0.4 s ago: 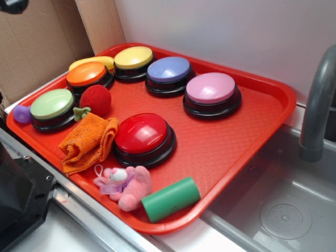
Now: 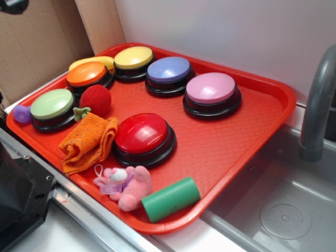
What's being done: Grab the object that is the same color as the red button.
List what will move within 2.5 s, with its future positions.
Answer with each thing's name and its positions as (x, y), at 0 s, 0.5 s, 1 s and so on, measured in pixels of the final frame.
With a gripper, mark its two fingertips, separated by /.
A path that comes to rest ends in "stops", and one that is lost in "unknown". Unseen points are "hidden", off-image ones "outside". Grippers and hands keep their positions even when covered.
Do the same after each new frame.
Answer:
robot's right gripper: outside/(16, 15) (22, 25)/(48, 41) (46, 45)/(74, 65) (72, 71)/(97, 90) (85, 93)/(107, 112) (87, 98)/(104, 113)

